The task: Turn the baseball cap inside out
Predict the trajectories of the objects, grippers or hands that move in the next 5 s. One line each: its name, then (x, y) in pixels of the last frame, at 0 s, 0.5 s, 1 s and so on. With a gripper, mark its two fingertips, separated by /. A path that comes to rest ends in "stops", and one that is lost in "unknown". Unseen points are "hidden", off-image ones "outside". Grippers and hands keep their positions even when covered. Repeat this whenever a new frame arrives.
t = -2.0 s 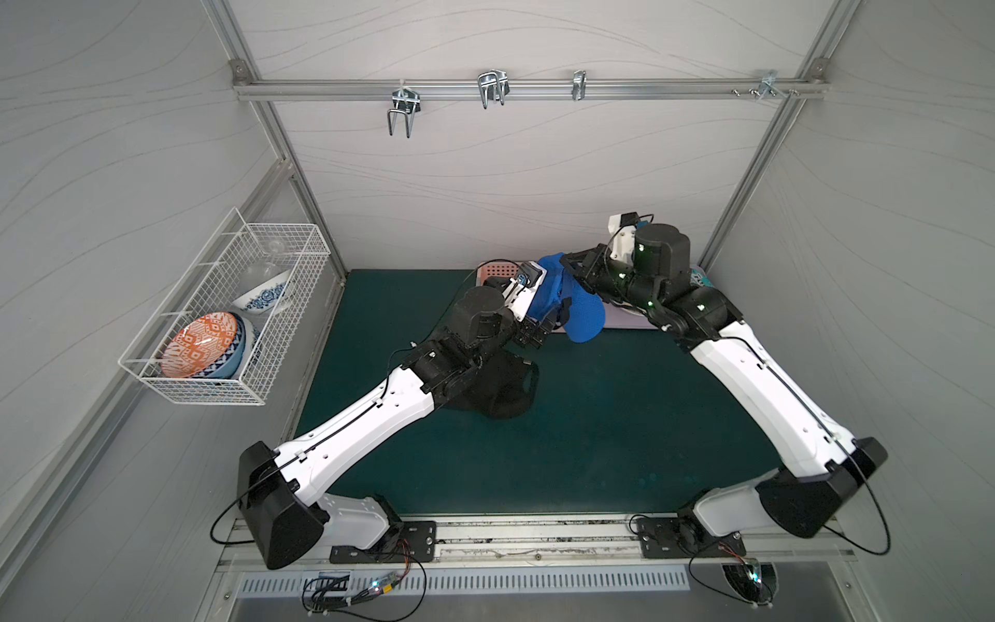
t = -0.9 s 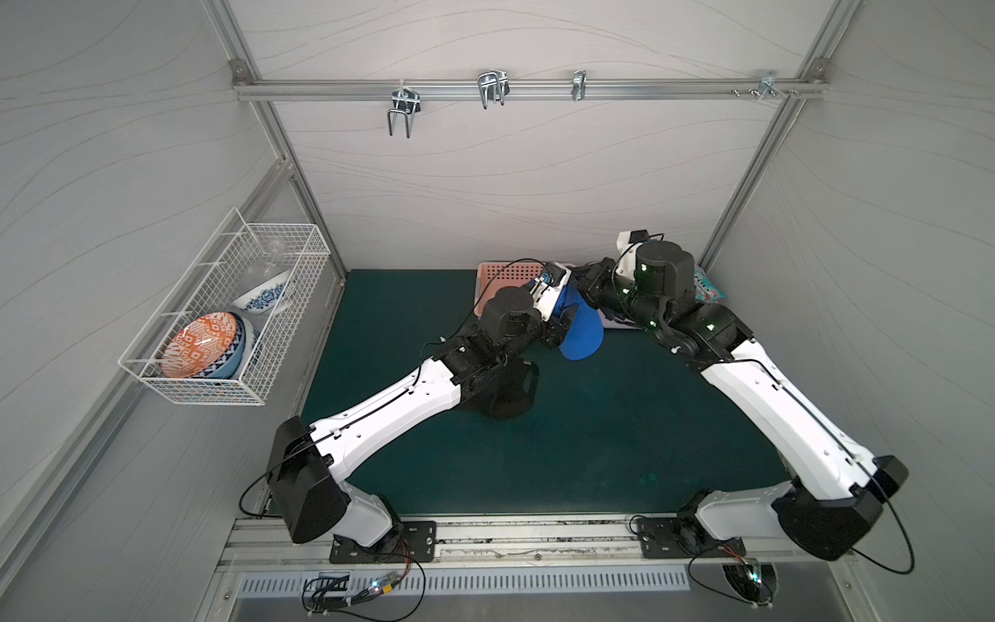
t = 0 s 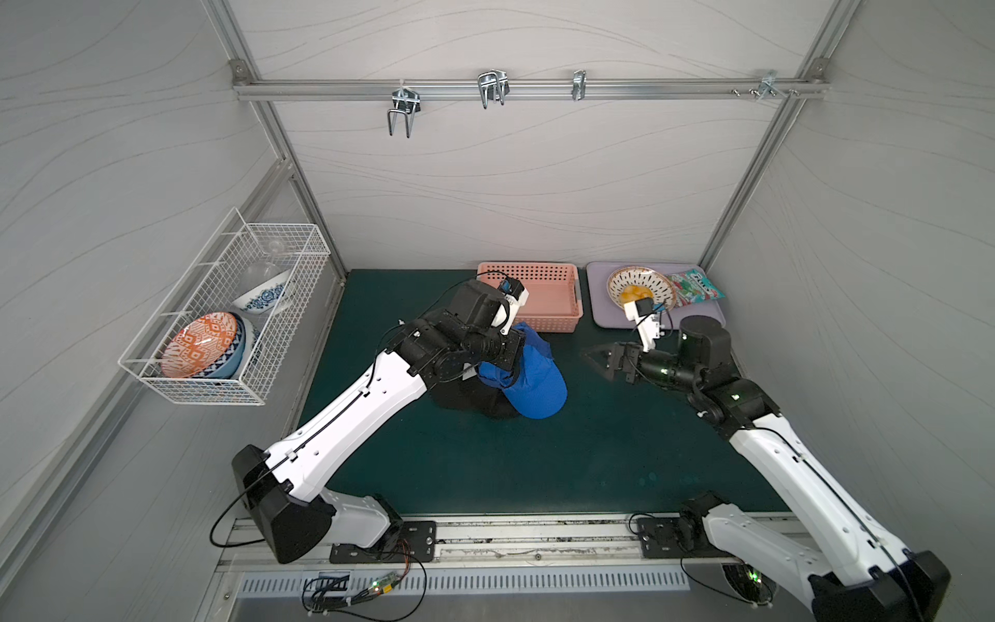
blue baseball cap: (525, 373) (525, 375) (525, 375) (559, 362) (570, 350) (573, 350) (579, 380) (579, 378) (580, 335) (584, 313) (579, 327)
robot's left gripper: (523, 342)/(524, 343) (522, 344)/(524, 345) (524, 356)/(525, 356) (511, 362)/(520, 361) (500, 346)/(535, 375) (501, 316)/(536, 344) (523, 314)/(547, 343) (554, 360)/(566, 376) (518, 352)/(541, 367) (479, 329)/(513, 355) (547, 318)/(572, 360)
robot's right gripper: (582, 352)/(601, 349) (548, 389)/(557, 372) (547, 384)/(550, 377) (579, 355)/(579, 355) (598, 348)/(598, 349) (594, 350)/(594, 351) (596, 372)/(596, 372) (594, 362)/(594, 362) (587, 307)/(587, 308) (594, 296)/(594, 297) (578, 309)/(578, 310)

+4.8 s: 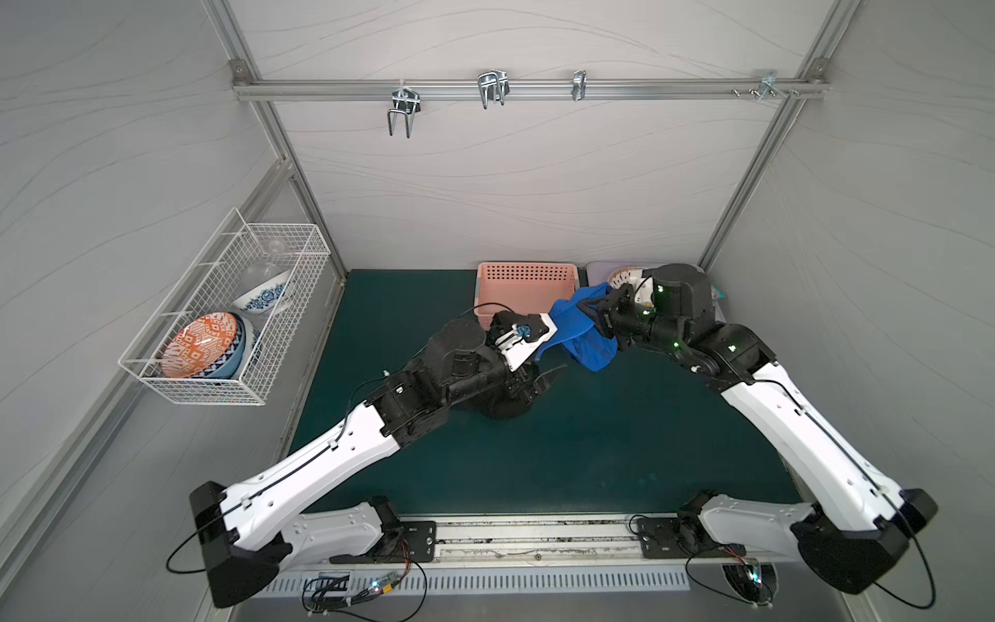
blue baseball cap: (580, 327) (578, 328) (556, 328) (539, 336) (557, 350) (550, 346) (544, 341) (541, 333) (542, 335) (546, 343) (541, 328)
robot's left gripper: (534, 320)/(562, 365) (548, 327)/(553, 334) (516, 322)/(517, 324) (490, 319)/(491, 321) (503, 329)/(503, 331) (506, 327)/(506, 328) (500, 319)/(501, 321) (497, 319)/(498, 320) (476, 336)/(477, 337) (494, 350)/(496, 351) (502, 322)/(503, 324)
robot's right gripper: (582, 305)/(582, 306) (579, 309)/(579, 309) (602, 302)/(623, 325) (618, 345)/(630, 342) (620, 352)/(625, 350) (607, 364)/(605, 353) (589, 373)/(584, 362) (582, 362)/(582, 362) (594, 335)/(594, 335) (599, 327)/(619, 333) (602, 351)/(618, 354)

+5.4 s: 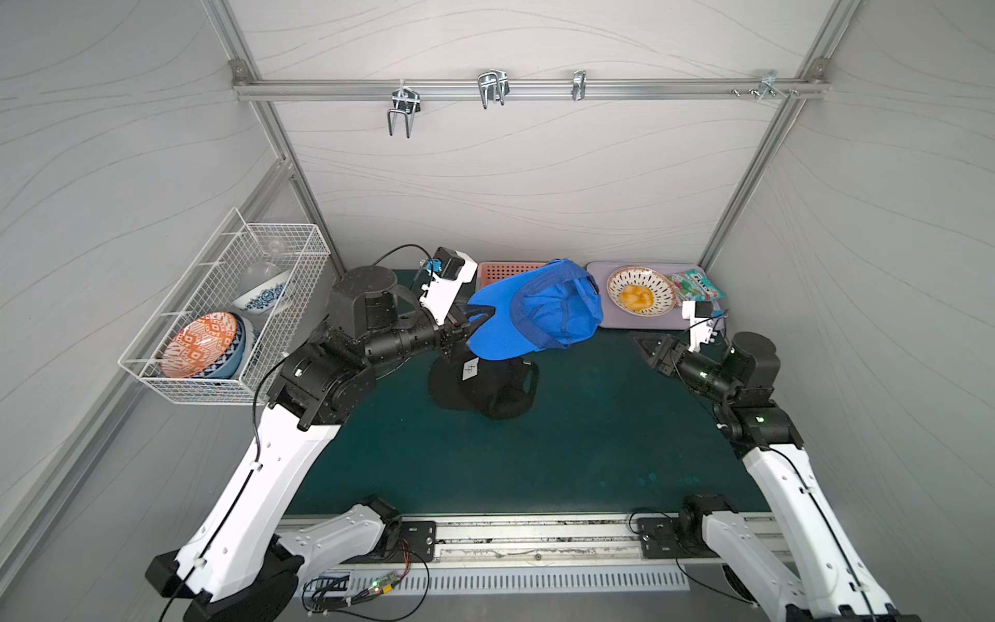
blue baseball cap: (535, 311) (553, 324) (551, 321) (544, 322) (544, 333) (546, 343) (554, 347) (562, 351) (567, 352) (556, 342) (545, 332)
robot's left gripper: (493, 309)/(495, 310) (507, 318)/(508, 319) (511, 315)/(512, 316) (481, 316)/(482, 317) (495, 332)/(497, 334) (511, 334)/(512, 336) (521, 334)/(522, 336) (528, 337)/(528, 339) (531, 341)/(531, 343) (507, 328)/(508, 330) (484, 313)/(485, 314)
robot's right gripper: (629, 335)/(637, 339) (621, 338)/(625, 338) (598, 337)/(598, 337) (603, 342)/(603, 342) (591, 359)/(594, 359) (614, 344)/(627, 340) (616, 362)/(631, 351) (619, 343)/(629, 334) (619, 334)/(630, 325) (618, 339)/(618, 339) (602, 368)/(602, 368)

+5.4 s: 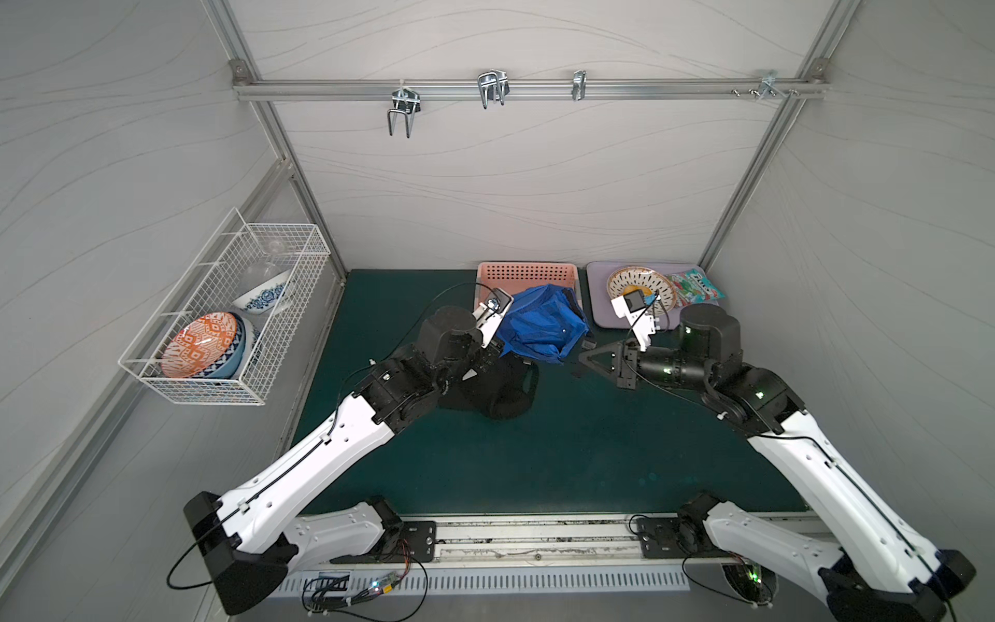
blue baseball cap: (536, 323) (542, 342) (543, 357) (544, 338) (558, 356) (560, 361) (560, 346) (556, 327) (559, 327) (568, 337) (574, 347)
robot's left gripper: (491, 321)/(493, 322) (514, 345)/(515, 347) (498, 352)/(500, 353) (505, 340)/(506, 342) (513, 343)/(514, 346) (519, 350)/(520, 352) (509, 332)/(510, 334) (510, 304)/(511, 305) (510, 307)/(512, 308) (518, 328)/(520, 330) (525, 334)/(527, 336)
robot's right gripper: (582, 357)/(582, 357) (559, 357)/(559, 356) (595, 350)/(612, 351) (595, 369)/(618, 352) (621, 357)/(631, 342) (610, 353)/(617, 344) (619, 339)/(619, 339) (578, 333)/(578, 333) (579, 321)/(579, 321) (622, 327)/(638, 312) (619, 347)/(616, 335)

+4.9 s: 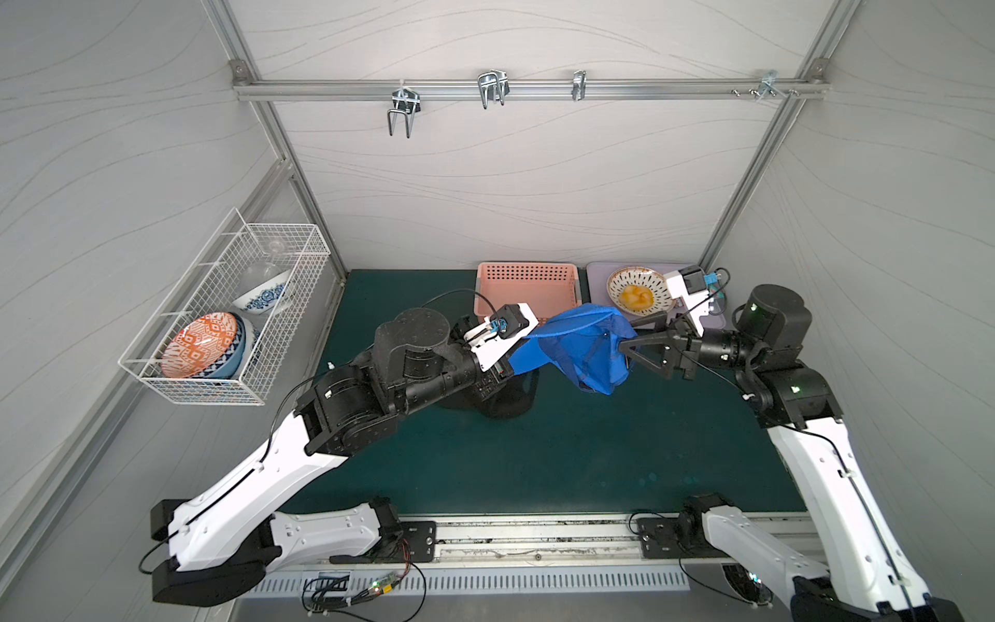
blue baseball cap: (575, 345) (569, 355) (568, 347) (564, 336) (568, 330) (584, 328) (598, 320) (600, 286) (584, 250) (603, 229) (585, 205)
robot's left gripper: (525, 333)/(527, 335) (524, 334)/(526, 336) (527, 334)/(528, 336) (514, 325)/(515, 326) (511, 329)/(513, 331) (531, 308)/(533, 310) (567, 322)/(567, 324) (556, 282)/(557, 284) (521, 254)/(523, 255) (531, 241)/(533, 242) (518, 224)/(520, 225)
robot's right gripper: (619, 344)/(617, 329) (619, 359)/(614, 348) (597, 364)/(597, 361) (619, 313)/(620, 313) (623, 290)/(647, 286) (626, 353)/(654, 341) (658, 351)/(694, 360) (647, 356)/(673, 365) (644, 314)/(648, 322) (649, 300)/(641, 295) (663, 305)/(652, 294)

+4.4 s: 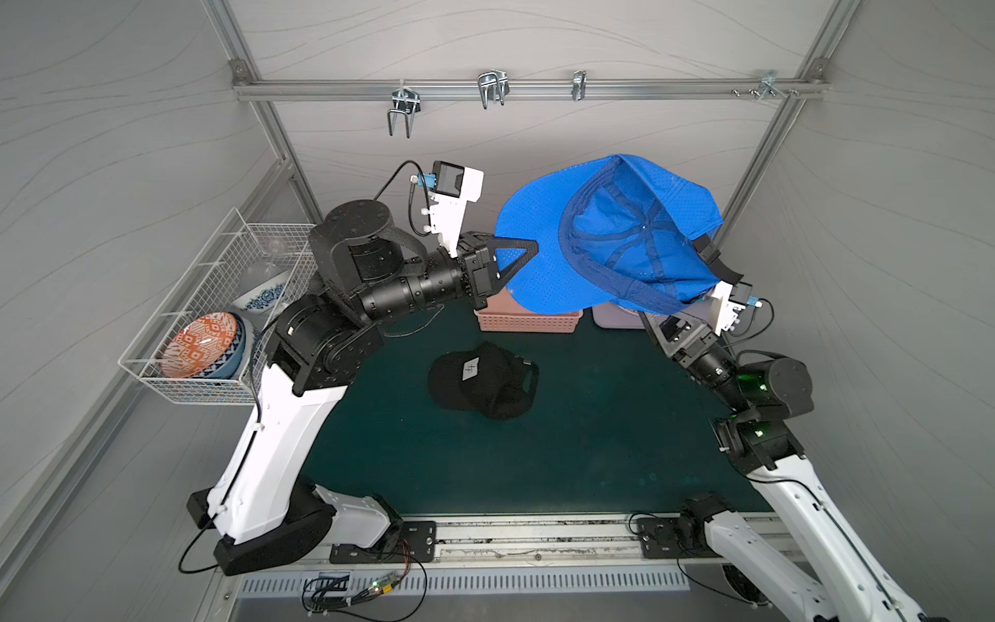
blue baseball cap: (608, 235) (583, 204) (592, 211) (593, 239) (593, 267) (593, 292) (589, 305) (577, 313) (612, 337) (599, 360) (588, 397)
robot's left gripper: (533, 245)/(535, 246) (517, 225)/(519, 225) (525, 230)/(526, 230) (523, 236)/(524, 236) (530, 267)/(532, 268) (552, 296)/(553, 298) (538, 303)/(539, 305) (542, 304)/(543, 306) (586, 324)/(586, 325) (579, 381)/(579, 382) (556, 390)/(562, 427)
robot's right gripper: (645, 301)/(639, 298) (655, 310)/(646, 299) (674, 280)/(657, 273) (678, 267)/(676, 267) (638, 280)/(638, 280) (601, 313)/(601, 313) (614, 332)/(638, 346) (630, 357)/(659, 370) (680, 367)/(717, 391) (687, 373)/(722, 399) (676, 372)/(708, 399)

